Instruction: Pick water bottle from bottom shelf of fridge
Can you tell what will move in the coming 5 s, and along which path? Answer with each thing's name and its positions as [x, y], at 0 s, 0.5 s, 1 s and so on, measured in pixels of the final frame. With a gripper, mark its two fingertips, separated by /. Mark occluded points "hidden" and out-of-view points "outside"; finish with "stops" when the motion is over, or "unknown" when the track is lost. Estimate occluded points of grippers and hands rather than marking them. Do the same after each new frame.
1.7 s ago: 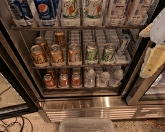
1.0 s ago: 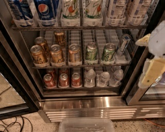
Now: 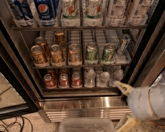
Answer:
robot gripper: [114, 83]/[112, 131] [108, 105]/[99, 131] [102, 117]/[88, 131] [98, 120]/[82, 131] [99, 115]/[79, 131] [101, 112]/[78, 131] [102, 109]/[77, 131] [102, 105]/[76, 131] [98, 103]/[73, 131] [96, 102]/[71, 130] [96, 101]/[70, 125]

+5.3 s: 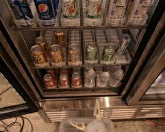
robot gripper: [97, 99]/[69, 121] [100, 96]/[71, 114] [103, 94]/[75, 107] [104, 93]/[81, 101] [105, 91]/[84, 98] [107, 89]/[87, 94] [107, 87]/[89, 91] [109, 85]/[91, 89] [111, 83]/[93, 87] [109, 83]/[94, 86] [108, 83]/[95, 85]

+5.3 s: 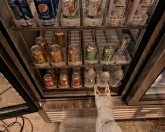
clear water bottle: [103, 79] [103, 78] [103, 78] [103, 78] [103, 78] [103, 77] [104, 77] [104, 76] [104, 76] [104, 76] [104, 78]
robot gripper: [107, 83]/[95, 84] [108, 82]/[94, 83] [109, 81]/[94, 82] [110, 80]/[94, 81] [109, 79]/[95, 79] [109, 77]/[95, 77] [110, 76]/[95, 76] [111, 75]/[96, 75] [112, 75]/[97, 74] [111, 74]/[98, 74] [110, 75]/[98, 76]

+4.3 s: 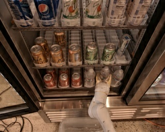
clear water bottle: [104, 75] [104, 78] [107, 84] [111, 93] [114, 96] [119, 97] [118, 98] [114, 99] [107, 101] [105, 104] [104, 105]
robot gripper: [111, 74]/[97, 74] [110, 74]/[98, 75] [113, 80]/[101, 82] [117, 89]/[105, 91] [120, 95]/[106, 97] [124, 95]/[112, 98] [123, 95]/[111, 99] [118, 95]/[107, 101] [110, 96]/[100, 105] [106, 98]/[98, 110] [105, 99]/[98, 112]

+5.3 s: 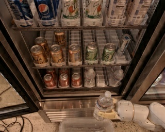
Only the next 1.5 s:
clear water bottle: [103, 105] [102, 105] [100, 102] [99, 99]
robot gripper: [104, 100]/[97, 113] [102, 99]/[96, 114] [99, 94]/[94, 113] [97, 89]/[93, 110]

